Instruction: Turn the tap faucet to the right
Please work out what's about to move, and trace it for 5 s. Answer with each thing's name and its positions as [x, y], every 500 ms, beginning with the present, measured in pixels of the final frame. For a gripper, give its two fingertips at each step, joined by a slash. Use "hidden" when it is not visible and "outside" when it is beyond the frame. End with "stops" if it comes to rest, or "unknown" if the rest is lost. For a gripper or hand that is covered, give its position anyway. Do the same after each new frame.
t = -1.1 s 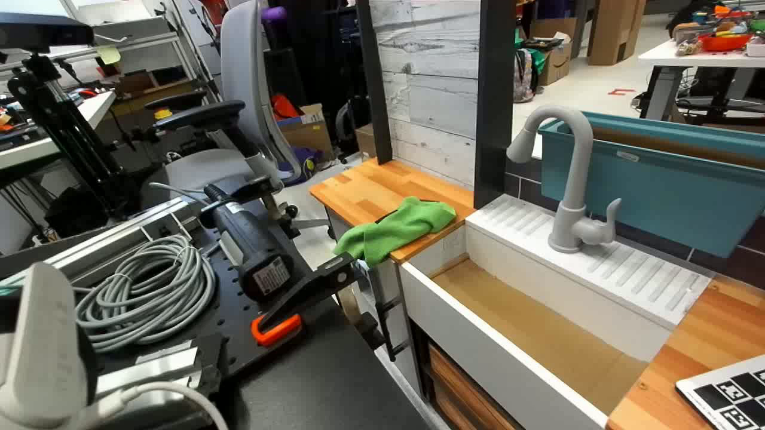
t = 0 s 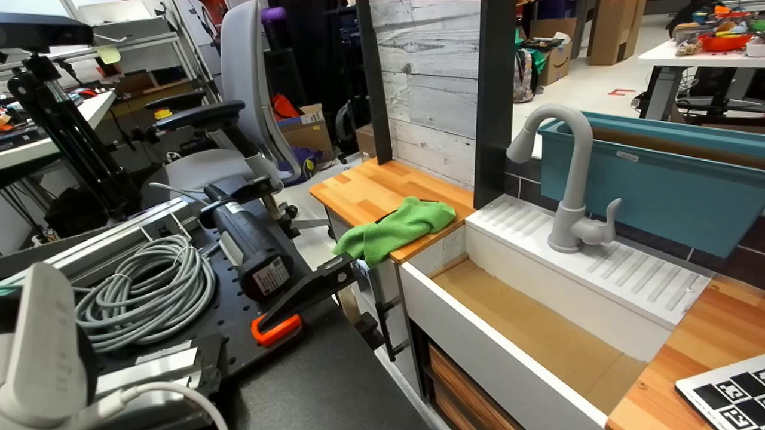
gripper: outside [473, 4]/outside [485, 95]/[484, 65] [513, 102]/[509, 71] [538, 100]/[534, 68] [554, 133]/[551, 100] [558, 143]/[556, 121] [554, 146]/[553, 139] [549, 157]/[549, 157] [554, 159]/[554, 159] [556, 160]/[556, 160]

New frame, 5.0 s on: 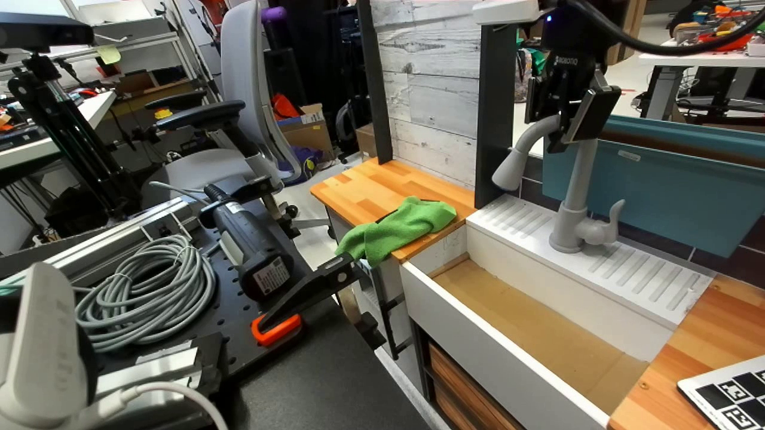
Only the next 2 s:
gripper: [556, 160]/[556, 160] [558, 162]/[558, 162] [569, 165]/[557, 161] [604, 157]/[554, 150] [602, 115]/[539, 115]

